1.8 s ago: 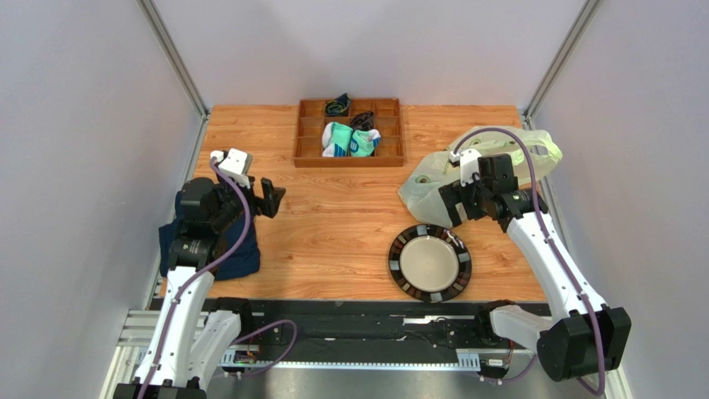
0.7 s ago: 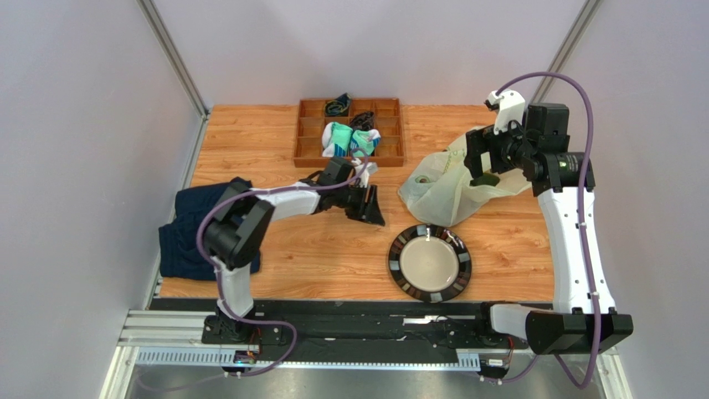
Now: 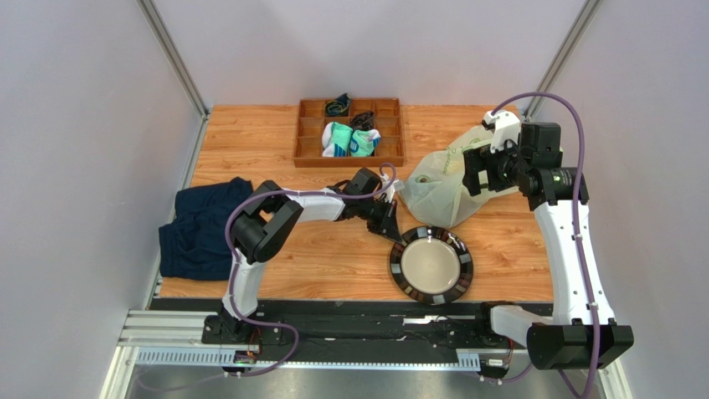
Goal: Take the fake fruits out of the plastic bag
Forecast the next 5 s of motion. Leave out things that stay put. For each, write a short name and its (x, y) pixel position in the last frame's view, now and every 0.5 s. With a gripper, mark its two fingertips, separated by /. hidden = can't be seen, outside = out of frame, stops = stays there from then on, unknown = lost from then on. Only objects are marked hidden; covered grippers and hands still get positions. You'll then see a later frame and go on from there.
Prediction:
pale green plastic bag: (463, 177) (472, 175) (476, 174) (475, 175) (474, 174) (475, 171) (472, 167) (471, 140) (464, 135) (450, 164) (448, 168)
dark-rimmed plate: (431, 265) (388, 249) (367, 242) stops
robot's left gripper: (400, 240)/(400, 240) (338, 220)/(351, 224) (429, 98)/(443, 116) (487, 147)/(500, 167) (506, 162)/(512, 176) (446, 120)/(446, 120) (389, 147)/(389, 147) (390, 76)/(390, 76) (386, 136)/(386, 136) (384, 180)/(384, 180) (381, 174)/(381, 174)
robot's right gripper: (464, 182)/(497, 171) (510, 129)/(552, 124) (541, 132)/(580, 135) (531, 142)/(574, 134) (533, 143)/(569, 136) (561, 91)/(561, 91) (523, 151)/(524, 151) (553, 50)/(553, 50) (531, 167)/(531, 167) (475, 159)/(507, 143) (435, 188)/(444, 184)

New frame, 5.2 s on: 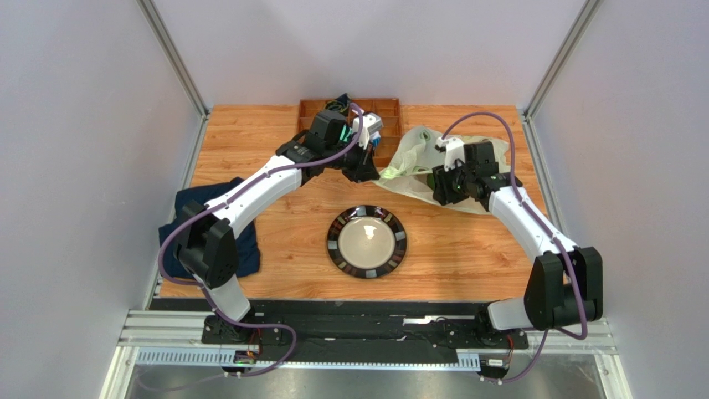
pale green plastic bag: (445, 170) (441, 166) (441, 163) (443, 160) (446, 159) (446, 160) (442, 164) (441, 166) (443, 163) (443, 158) (446, 153)
green lime: (435, 181) (438, 176) hidden (419, 184) (392, 206) (355, 229) (352, 237) (355, 242) (361, 250) (364, 258) (364, 258)
robot's left gripper: (379, 177)/(379, 177) (376, 185)/(376, 185) (374, 187)/(374, 187) (377, 178)/(377, 178) (329, 138)/(351, 152) (300, 169)/(321, 184) (300, 159)/(319, 172) (361, 156)/(373, 175) (410, 175)/(410, 175) stops
robot's right gripper: (433, 197)/(443, 193) (423, 176)/(449, 170) (430, 178)/(447, 174) (432, 165)/(452, 157) (390, 222)/(399, 205) (343, 244)/(352, 229) (366, 201)/(383, 181) (424, 182)/(437, 174) (454, 179)/(469, 174) (457, 178)/(481, 170) (458, 163)/(483, 156)

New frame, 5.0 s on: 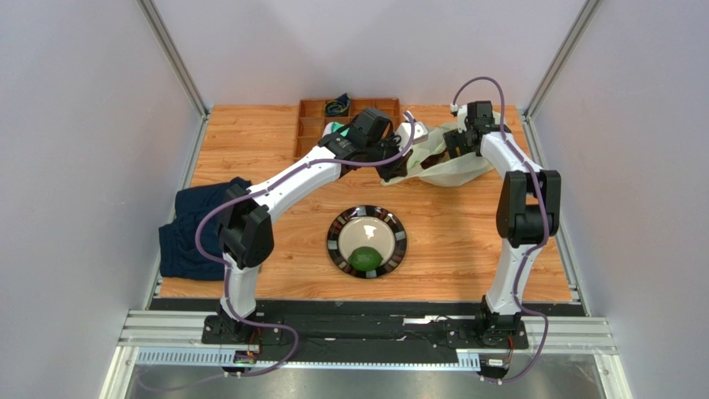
dark green avocado: hidden hidden hidden (411, 181) (352, 216) (332, 233) (348, 240) stops
robot's left gripper: (407, 175)/(407, 175) (407, 175)/(407, 175) (413, 163)/(413, 163) (353, 144)/(371, 163) (300, 147)/(321, 166) (290, 162)/(310, 177) (289, 146)/(311, 158) (388, 173)/(397, 193) (397, 161)/(408, 180) (402, 175)/(409, 190) (398, 179)/(398, 179)
robot's right gripper: (458, 163)/(483, 156) (463, 165)/(479, 158) (448, 152)/(466, 143) (401, 201)/(412, 183) (350, 228)/(357, 211) (334, 244)/(339, 226) (334, 223)/(345, 193) (444, 144)/(470, 134) (450, 188)/(471, 182) (456, 187)/(476, 182) (442, 157)/(450, 154)

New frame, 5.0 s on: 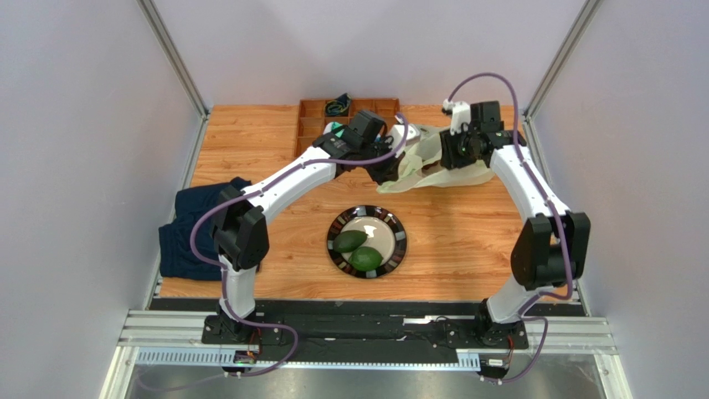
pale green plastic bag: (440, 158) (446, 173) (443, 162) (440, 150) (442, 148) (453, 154) (461, 150) (461, 151) (459, 153) (457, 154) (453, 158)
yellow lemon: hidden (458, 167) (460, 163) hidden hidden (439, 134) (390, 207) (369, 213) (361, 218) stops
dark red grape bunch: (431, 167) (423, 166) (424, 164) (423, 153) (428, 152) (429, 153) (424, 156) (432, 158) (433, 161) hidden (430, 163)
robot's left gripper: (397, 178)/(397, 178) (392, 159)/(392, 159) (397, 159)/(397, 159) (399, 163)/(399, 163) (398, 165)/(398, 165) (401, 160)/(401, 160) (352, 129)/(370, 142) (339, 147)/(356, 162) (336, 146)/(353, 160) (337, 116)/(355, 127) (395, 151)/(403, 168)
robot's right gripper: (443, 164)/(451, 161) (458, 211)/(467, 208) (449, 165)/(469, 159) (444, 149)/(469, 140) (447, 146)/(462, 140) (438, 138)/(453, 130) (393, 219)/(398, 201) (373, 219)/(371, 201) (364, 227)/(356, 198) (380, 183)/(383, 145) (437, 143)/(460, 123)

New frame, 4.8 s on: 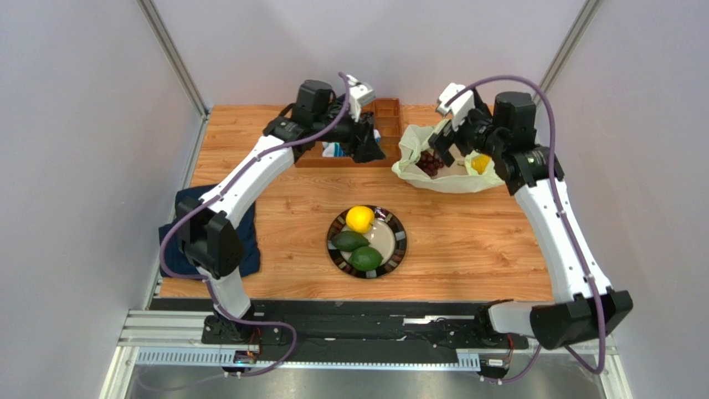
pale green plastic bag: (453, 158) (452, 158) (446, 167) (442, 184) (441, 177) (429, 164) (425, 164) (429, 168) (434, 186) (436, 195) (433, 193)
dark red grape bunch: (430, 163) (429, 164) (431, 164) (428, 180) (428, 178) (428, 172) (428, 172) (432, 184) (436, 198) (436, 205) (430, 208)
dark purple round fruit: hidden hidden hidden hidden (417, 165) (414, 164) (416, 161) (431, 158) hidden hidden hidden
robot's left gripper: (374, 143)/(386, 156) (402, 152)/(408, 171) (405, 168)/(405, 168) (386, 179)/(386, 179) (400, 163)/(400, 163) (399, 163)/(399, 163) (396, 162)/(396, 162) (392, 166)/(392, 166) (399, 160)/(399, 160) (394, 172)/(394, 172) (385, 184)/(385, 184)
robot's right gripper: (429, 145)/(453, 115) (432, 156)/(454, 143) (448, 191)/(469, 182) (457, 218)/(478, 207) (423, 162)/(442, 156) (398, 157)/(421, 150) (409, 164)/(427, 157) (421, 166)/(439, 159) (426, 185)/(443, 176) (431, 204)/(456, 191) (442, 238)/(454, 231)

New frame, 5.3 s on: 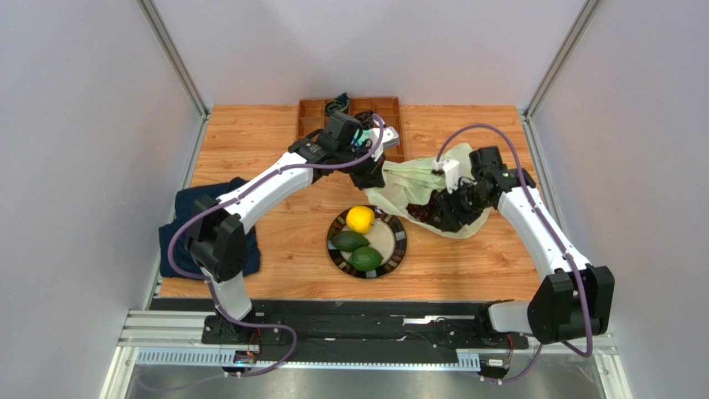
dark purple round fruit: (445, 221) (439, 219) (439, 215) (439, 213) (441, 216) (439, 209) (414, 207) (380, 233) stops
robot's left gripper: (384, 185)/(384, 185) (384, 185)/(384, 185) (384, 185)/(384, 185) (388, 174)/(388, 174) (386, 180)/(386, 180) (385, 169)/(391, 179) (338, 115)/(359, 140) (284, 145)/(306, 162) (284, 149)/(304, 166) (293, 152)/(311, 167) (337, 163)/(349, 181)
robot's right gripper: (442, 230)/(453, 221) (429, 218)/(449, 211) (435, 214)/(445, 210) (430, 199)/(445, 189) (429, 215)/(448, 207) (440, 201)/(453, 194) (399, 224)/(406, 207) (372, 238)/(375, 224) (380, 229)/(386, 216) (373, 228)/(383, 210) (412, 215)/(427, 191)

